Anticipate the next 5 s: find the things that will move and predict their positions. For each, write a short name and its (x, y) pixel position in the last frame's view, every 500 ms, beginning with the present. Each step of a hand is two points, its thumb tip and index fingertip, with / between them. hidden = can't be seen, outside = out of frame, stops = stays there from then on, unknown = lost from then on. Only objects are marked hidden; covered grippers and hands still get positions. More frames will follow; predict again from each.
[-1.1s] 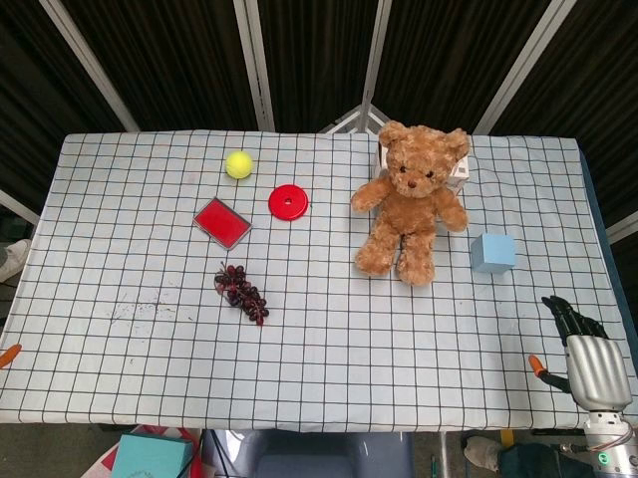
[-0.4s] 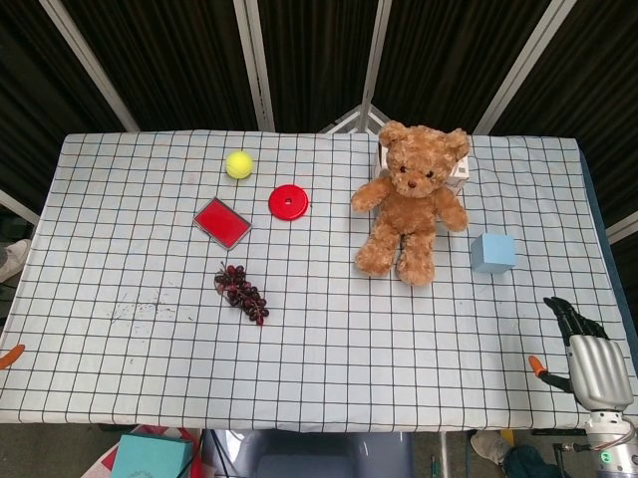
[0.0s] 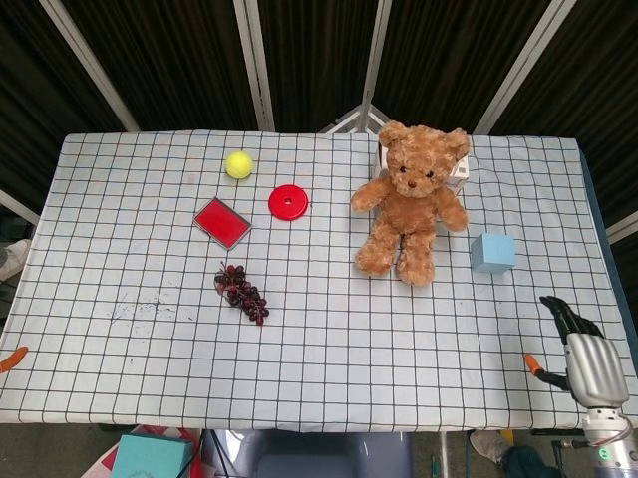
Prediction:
left robot hand: (26, 349)/(0, 296) (22, 345)/(0, 292) (18, 343)/(0, 290) stops
right robot hand: (527, 356)/(541, 298) (506, 314)/(525, 257) (496, 261)/(517, 213) (466, 240)/(484, 197) (448, 232)/(463, 193) (444, 228)/(457, 194) (445, 227)/(457, 200) (443, 228)/(456, 205) (439, 229)/(453, 207) (441, 231)/(455, 208) (444, 233)/(458, 210)

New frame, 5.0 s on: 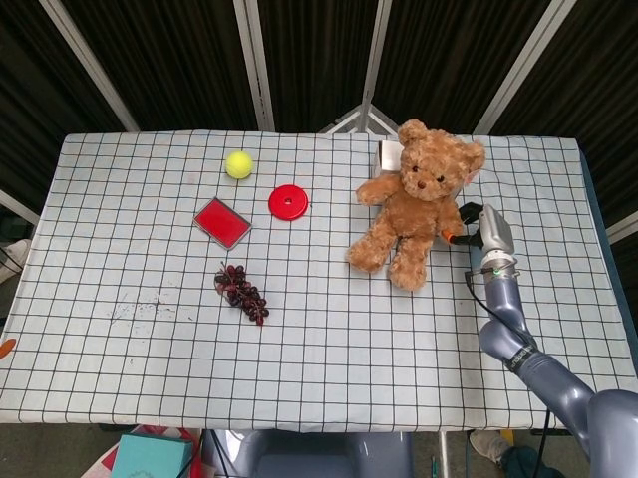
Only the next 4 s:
left robot hand: (14, 340)/(0, 287) (15, 340)/(0, 287) (14, 340)/(0, 287) (14, 340)/(0, 287) (16, 340)/(0, 287) (15, 340)/(0, 287) (18, 340)/(0, 288) (24, 343)/(0, 290) (28, 345)/(0, 292)
right robot hand: (444, 233)/(458, 210) (444, 232)/(458, 209) (443, 227)/(456, 204) (444, 227)/(456, 204) (442, 230)/(455, 208) (442, 241)/(465, 188) (482, 266)/(513, 206) (520, 335)/(542, 267) (524, 382)/(527, 312)

